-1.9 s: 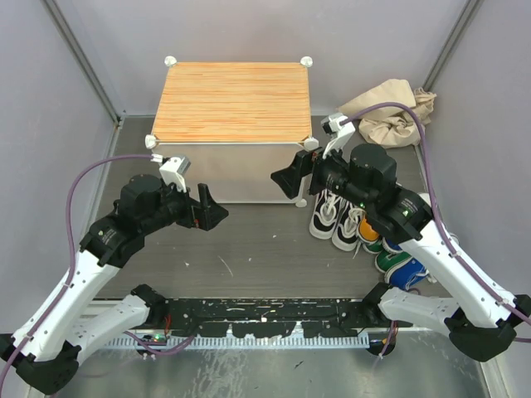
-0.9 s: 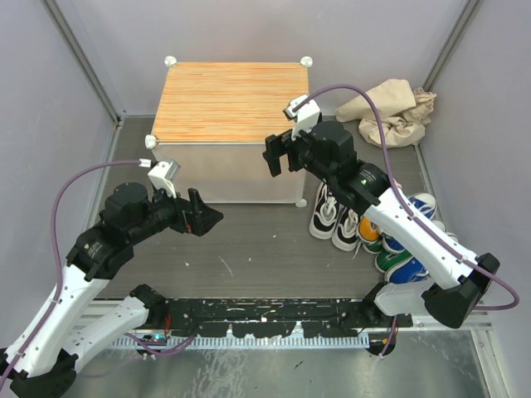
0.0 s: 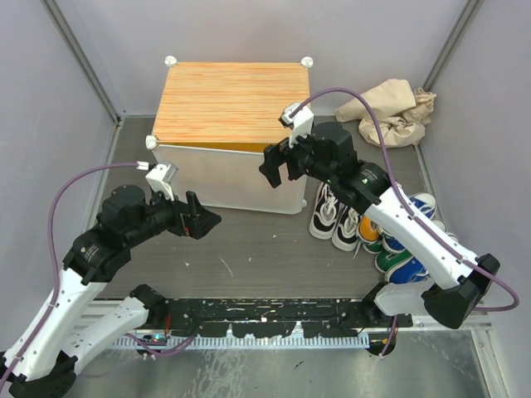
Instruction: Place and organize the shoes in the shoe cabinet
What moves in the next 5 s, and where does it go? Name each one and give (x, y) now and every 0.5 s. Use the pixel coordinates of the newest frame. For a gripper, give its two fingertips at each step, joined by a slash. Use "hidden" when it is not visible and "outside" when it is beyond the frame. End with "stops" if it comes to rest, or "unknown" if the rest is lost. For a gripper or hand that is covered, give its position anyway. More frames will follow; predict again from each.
translucent white cabinet door: (229, 178) (229, 190) (230, 193) (231, 196) (198, 224) (167, 239) (159, 240) stops
orange sneaker: (371, 214) (371, 214) (371, 214) (371, 214) (371, 214) hidden (371, 214) (371, 214) (372, 212) (358, 217) (331, 220)
robot's left gripper: (194, 209)/(219, 217) (186, 195)/(209, 209) (216, 157)/(237, 171) (214, 165)/(234, 179) (210, 166)/(231, 181) (202, 185)/(228, 196) (194, 198)/(219, 211) (200, 201)/(222, 217) (199, 201)/(221, 218) (202, 198)/(224, 212) (206, 192)/(230, 203)
robot's right gripper: (260, 168)/(286, 150) (253, 200)/(268, 176) (263, 236)/(268, 205) (271, 198)/(294, 174) (265, 268)/(258, 238) (276, 199)/(304, 186) (366, 184)/(398, 192) (376, 208)/(400, 216) (377, 209)/(378, 209) (356, 209)/(356, 209) (336, 216)/(336, 216)

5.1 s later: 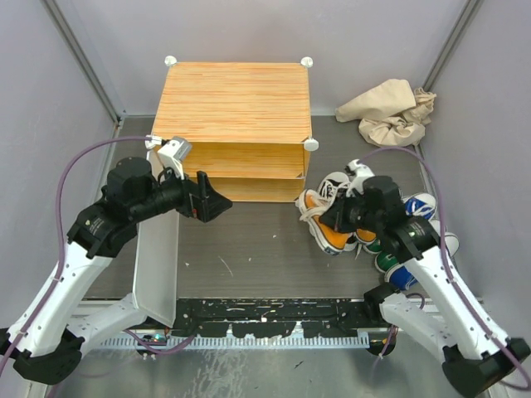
orange sneaker: (324, 221) (285, 232) (269, 238) (269, 241) stops
orange sneaker: (378, 213) (378, 213) (378, 213) (378, 213) (378, 213) (378, 214) (377, 210) (349, 215) (282, 239) (249, 244) (242, 246)
robot's left gripper: (206, 191)/(230, 202) (205, 191)/(229, 202) (198, 192)/(223, 205) (200, 199)/(224, 213) (203, 203)/(226, 218) (204, 205)/(226, 219) (204, 207)/(227, 220) (198, 198)/(222, 212) (191, 194)/(216, 207) (191, 196)/(215, 209) (186, 201)/(211, 214)
robot's right gripper: (320, 219)/(321, 219) (273, 238)/(273, 238) (260, 245)/(284, 235) (310, 224)/(342, 226) (348, 209)/(372, 216) (355, 219)/(370, 225) (358, 223)/(358, 223) (338, 213)/(338, 213) (274, 261)/(274, 260) (237, 262)/(238, 262) (233, 267)/(242, 262)

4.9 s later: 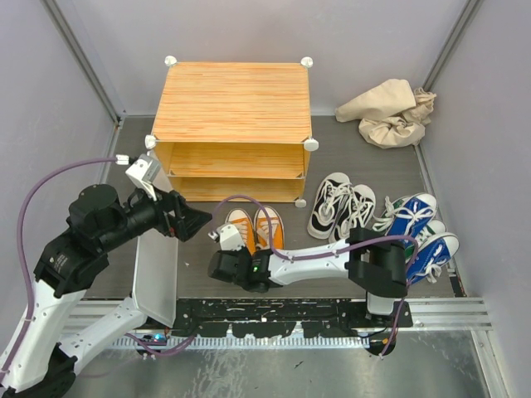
orange sneaker: (270, 245) (270, 245) (270, 245) (270, 245) (273, 243) (271, 229) (263, 200) (276, 172) (286, 159) (288, 155) (288, 161)
orange sneaker: (242, 246) (241, 246) (241, 247) (243, 247) (247, 247) (245, 237) (235, 207) (246, 173) (256, 158) (261, 154) (262, 159)
robot's left gripper: (186, 200)/(211, 214) (186, 202)/(211, 215) (187, 203)/(212, 216) (187, 205)/(212, 219) (187, 207)/(212, 221) (184, 208)/(209, 223) (182, 211)/(207, 226) (182, 213)/(207, 228) stops
robot's right gripper: (235, 266)/(241, 263) (223, 269)/(244, 257) (244, 266)/(264, 259) (252, 262)/(271, 258) (261, 261)/(262, 260) (264, 248)/(265, 248) (260, 218)/(260, 218) (266, 188)/(267, 188) (273, 169)/(274, 169) (265, 165)/(284, 163) (265, 173)/(288, 171)

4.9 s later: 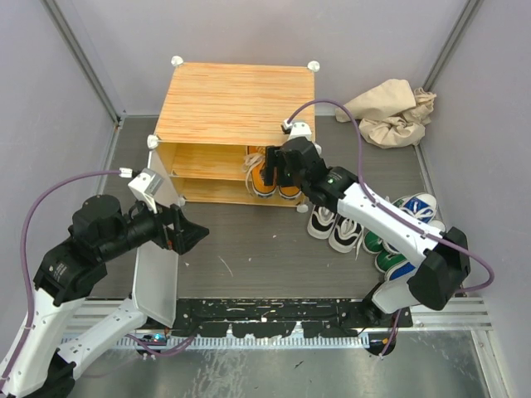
orange sneaker: (288, 160) (290, 165) (288, 163) (287, 161) (287, 159) (287, 158) (287, 158) (287, 158) (287, 158) (288, 155) (291, 149)
robot's right gripper: (265, 172)/(287, 170) (266, 184)/(287, 178) (266, 172)/(289, 169) (263, 168)/(286, 167) (261, 172)/(285, 170) (259, 177)/(284, 170) (256, 188)/(280, 176) (271, 192)/(294, 185) (280, 188)/(293, 186) (289, 178)/(291, 177) (295, 163)/(297, 163)

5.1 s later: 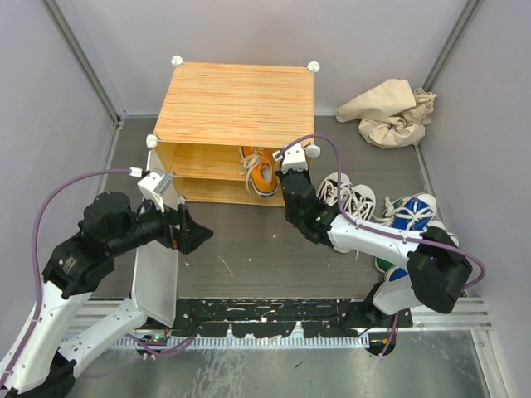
orange sneaker: (259, 158) (259, 158) (259, 158) (259, 158) (259, 158) (260, 151) (265, 143) stops
robot's right gripper: (295, 163)/(297, 163) (283, 172)/(304, 168) (267, 192)/(288, 182) (259, 191)/(278, 182) (259, 187)/(271, 181) (266, 176)/(268, 175) (268, 168)/(270, 167) (269, 164)/(271, 164) (266, 163)/(272, 162) (263, 175)/(287, 172) (317, 205)/(349, 208)

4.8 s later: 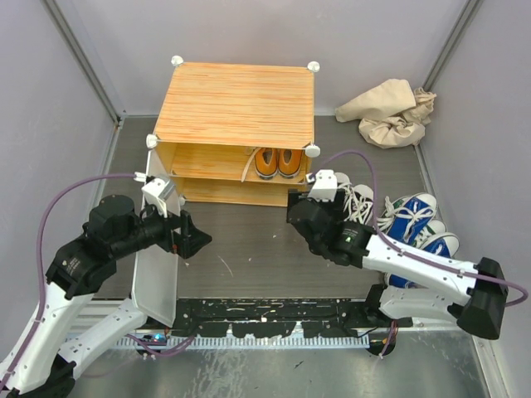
black sneaker: (328, 206) (327, 206) (326, 210) (326, 215) (300, 238) (239, 257) (215, 248) (205, 243) stops
black sneaker: (353, 218) (353, 218) (352, 222) (351, 227) (328, 241) (267, 248) (244, 241) (235, 237) stops
robot's left gripper: (187, 222)/(211, 237) (189, 222)/(213, 238) (189, 223)/(213, 238) (187, 224)/(211, 239) (183, 214)/(207, 231) (177, 210)/(201, 229) (157, 214)/(182, 236) (158, 218)/(183, 240) (160, 220)/(185, 241) stops
robot's right gripper: (296, 201)/(326, 201) (325, 203)/(354, 210) (326, 216)/(348, 224) (335, 220)/(337, 221) (327, 249)/(328, 249) (260, 263)/(261, 263) (237, 243)/(238, 242) (209, 249)/(230, 242) (206, 259)/(226, 244) (208, 274)/(225, 257) (216, 263)/(217, 262)

